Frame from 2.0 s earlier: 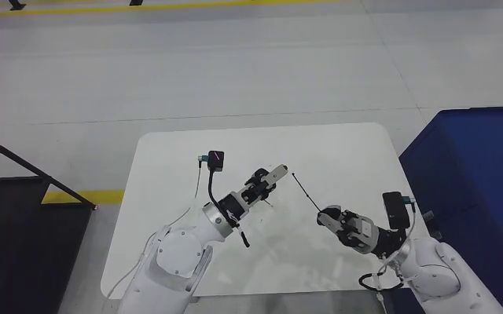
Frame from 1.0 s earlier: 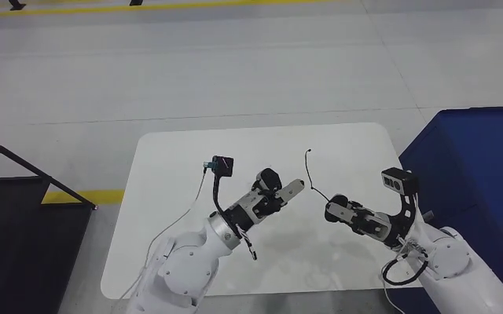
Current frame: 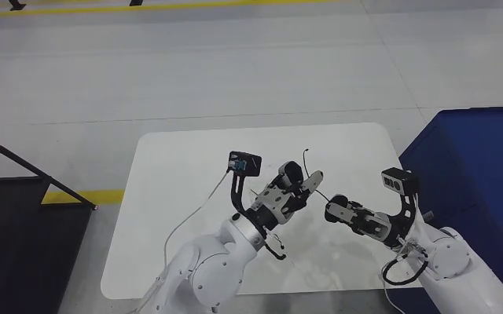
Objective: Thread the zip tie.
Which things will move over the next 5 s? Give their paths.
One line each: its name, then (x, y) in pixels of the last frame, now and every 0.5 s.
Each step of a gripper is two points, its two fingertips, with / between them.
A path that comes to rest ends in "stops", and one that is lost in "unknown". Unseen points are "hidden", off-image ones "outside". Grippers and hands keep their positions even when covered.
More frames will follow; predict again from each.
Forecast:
black zip tie: (312, 184) (312, 184) (311, 184) (311, 185) (314, 190) (313, 192) (310, 194) (307, 193) (302, 190) (296, 186) (295, 186)
robot's left gripper: (298, 167)/(323, 174) (300, 168)/(319, 173) (304, 167)/(311, 169) (310, 172)/(311, 172) (313, 179)/(313, 179) (312, 180)/(312, 180) (311, 184)/(311, 184) (309, 184)/(310, 184) (301, 178)/(301, 178) (295, 174)/(295, 174) (289, 172)/(290, 172)
robot's right gripper: (326, 207)/(326, 206) (326, 207)/(326, 206) (326, 207)/(326, 206) (325, 204)/(325, 204) (329, 204)/(329, 203) (316, 207)/(316, 206) (314, 208)/(314, 208) (310, 208)/(310, 207) (310, 205)/(310, 204) (309, 203)/(309, 203) (311, 200)/(311, 200)

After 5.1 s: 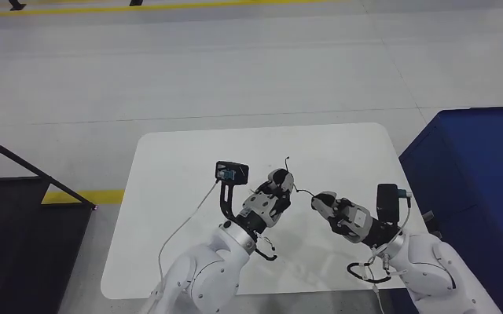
black zip tie: (296, 186) (299, 189) (301, 191) (297, 189) (295, 189) (295, 190) (297, 196) stops
robot's left gripper: (292, 173)/(292, 174) (298, 180)/(298, 180) (301, 183)/(301, 183) (294, 177)/(295, 177) (294, 180)/(295, 180) (291, 178)/(291, 178) (297, 183)/(297, 183) (297, 181)/(297, 181) stops
robot's right gripper: (310, 200)/(310, 200) (310, 197)/(310, 197) (308, 200)/(308, 199) (310, 202)/(310, 201) (313, 197)/(314, 196) (311, 199)/(311, 199) (303, 225)/(303, 225) (309, 219)/(309, 219) (315, 217)/(315, 216) stops

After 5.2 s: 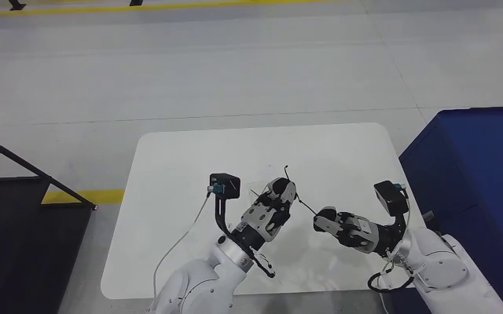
black zip tie: (299, 196) (299, 197) (300, 198) (300, 197) (300, 195) (300, 197) (299, 197) (304, 195) (307, 192) (309, 189) (312, 184)
robot's left gripper: (294, 182)/(294, 182) (294, 181)/(294, 181) (297, 183)/(297, 183) (294, 183)/(294, 183) (292, 183)/(292, 182) (296, 186)/(297, 186) (281, 185)/(305, 186) (244, 173)/(279, 198) (268, 186)/(315, 222) (286, 186)/(314, 205) (303, 191)/(306, 193)
robot's right gripper: (313, 220)/(313, 219) (313, 220)/(313, 219) (313, 220)/(313, 219) (314, 216)/(314, 215) (317, 211)/(317, 211) (311, 212)/(311, 212) (308, 216)/(308, 216) (321, 213)/(321, 213) stops

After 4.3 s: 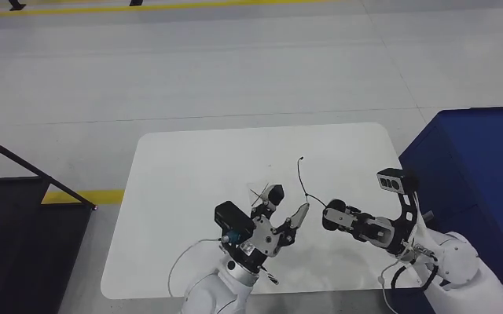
black zip tie: (307, 192) (310, 186) (314, 181) (304, 183) (303, 184) (310, 184) (328, 182) (331, 184) (327, 190) (316, 221) (314, 148)
robot's left gripper: (278, 185)/(310, 206) (293, 186)/(315, 201) (305, 194)/(305, 194) (297, 190)/(307, 197) (301, 188)/(305, 191) (305, 191)/(306, 191) (306, 196)/(307, 196) (303, 194)/(303, 195) (262, 178)/(302, 198) (186, 172)/(231, 167) (185, 173)/(231, 167)
robot's right gripper: (323, 212)/(323, 212) (323, 212)/(323, 212) (326, 203)/(326, 203) (317, 206)/(317, 206) (317, 206)/(317, 206) (324, 195)/(323, 195) (341, 182)/(340, 182) (347, 179)/(346, 179) (340, 187)/(339, 187) (333, 217)/(332, 217) (324, 147)/(324, 147)

